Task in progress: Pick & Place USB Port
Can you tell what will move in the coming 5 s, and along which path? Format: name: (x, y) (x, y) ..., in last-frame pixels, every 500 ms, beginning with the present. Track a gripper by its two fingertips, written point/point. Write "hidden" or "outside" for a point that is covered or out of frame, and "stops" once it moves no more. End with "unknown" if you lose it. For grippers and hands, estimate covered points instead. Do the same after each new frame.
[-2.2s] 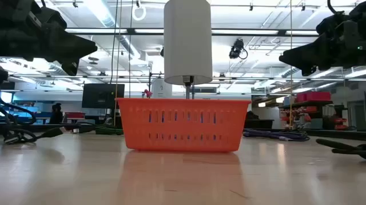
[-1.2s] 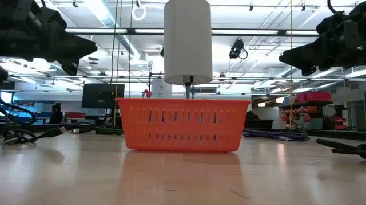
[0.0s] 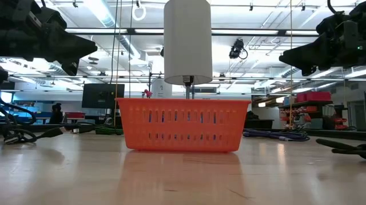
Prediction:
purple coiled cable: (276, 134) (276, 134) (276, 134) (276, 134) (276, 134) (276, 134) (276, 134) (276, 134) (259, 115) (234, 84) (214, 77)
robot's right gripper: (283, 55)/(279, 59) (283, 54)/(279, 59) (282, 32)/(280, 37) (269, 82)/(272, 85) (273, 115)/(276, 116) (271, 121)/(274, 124) (268, 132)/(272, 133) (270, 141)/(275, 141) (255, 127)/(255, 127) (224, 71)/(224, 72) (200, 84)/(200, 85)

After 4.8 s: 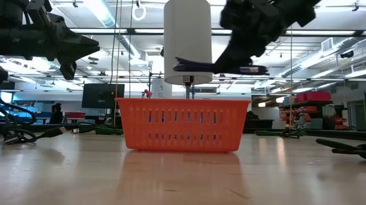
purple coiled cable: (221, 67) (205, 91) (204, 93) (204, 96) (204, 98) hidden hidden hidden hidden hidden hidden
robot's right gripper: (212, 70)/(212, 71) (197, 95)/(197, 95) (197, 97)/(198, 98) (192, 95)/(193, 96) (192, 102)/(193, 102) (185, 95)/(189, 98) (232, 104)/(235, 100) (266, 125)/(269, 120) (276, 120)/(280, 117) (272, 120)/(276, 117) (270, 120)/(277, 116)

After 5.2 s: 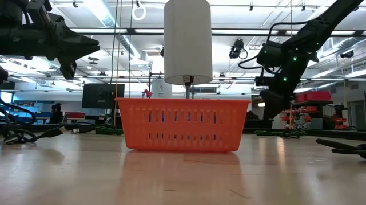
green coiled cable: (280, 133) (280, 133) (280, 133) (282, 133) (283, 118) (285, 98) (284, 78) (243, 71) (211, 87) (206, 91) (196, 91)
robot's right gripper: (265, 120)/(271, 118) (265, 121)/(270, 118) (268, 132)/(271, 127) (270, 138)/(270, 136) (267, 124)/(267, 124) (274, 91)/(274, 91) (264, 63)/(264, 63) (213, 48)/(213, 48) (188, 82)/(188, 82) (185, 82)/(185, 82) (172, 82)/(172, 82)

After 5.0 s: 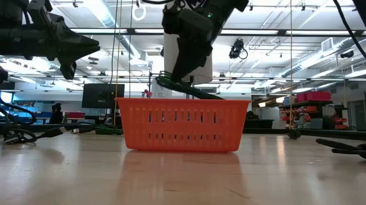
black bundled USB cable: (294, 134) (294, 134) (294, 134) (294, 134) (294, 134) (294, 134) (294, 134) (294, 134) (294, 134) (288, 110) (283, 86)
robot's right gripper: (172, 82)/(172, 82) (171, 92)/(172, 92) (188, 94)/(189, 94) (237, 86)/(238, 85) (276, 96)/(279, 97) (286, 117)/(293, 117) (286, 118)/(299, 120) (282, 128)/(297, 130) (287, 138)/(301, 138) (289, 139)/(289, 139) (272, 107)/(272, 107)

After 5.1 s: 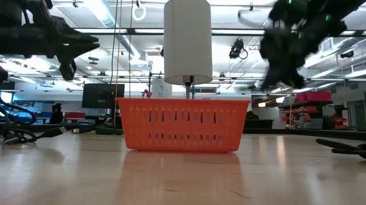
black bundled USB cable: (281, 81) (262, 14) hidden hidden hidden hidden hidden hidden (166, 98) (132, 118) (97, 137)
orange plastic basket: (183, 125) (183, 125) (183, 125) (183, 125) (183, 125) (183, 125) (183, 125) (183, 125) (174, 124) (129, 123) (84, 121)
thick black looped cable: (27, 134) (27, 134) (27, 134) (27, 134) (27, 134) (27, 134) (27, 134) (27, 134) (26, 134) (18, 134) (10, 134)
robot's left gripper: (98, 44)/(97, 40) (105, 19)/(103, 13) outside outside outside outside (192, 29)/(193, 26) (182, 76)/(183, 74) (180, 100)/(185, 93) (159, 103)/(162, 90) (69, 88)/(62, 80)
robot's right gripper: (260, 87)/(260, 87) outside outside outside outside outside outside outside outside outside outside

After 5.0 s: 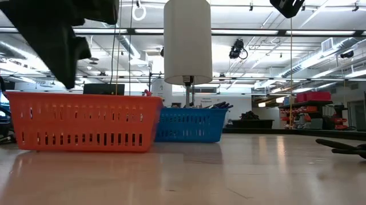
black bundled USB cable: (97, 137) (97, 137) (97, 137) (105, 138) (143, 139) (182, 140) stops
orange plastic basket: (84, 121) (84, 121) (84, 121) (92, 122) (135, 123) (182, 125) stops
thick black looped cable: (10, 134) (10, 134) (10, 134) (12, 134) (19, 134) (19, 134) (19, 134) (19, 134) (14, 135) (22, 135) (32, 134)
robot's left gripper: (69, 88)/(62, 80) (66, 94)/(61, 89) (26, 90)/(18, 86) (24, 107)/(16, 108) (89, 112)/(87, 113) (135, 102)/(137, 100) (95, 101)/(90, 98) (26, 118)/(12, 121) (13, 133)/outside (14, 136)/(13, 136) (49, 100)/(48, 100)
robot's right gripper: outside outside outside outside outside outside outside outside/(252, 4) outside stops

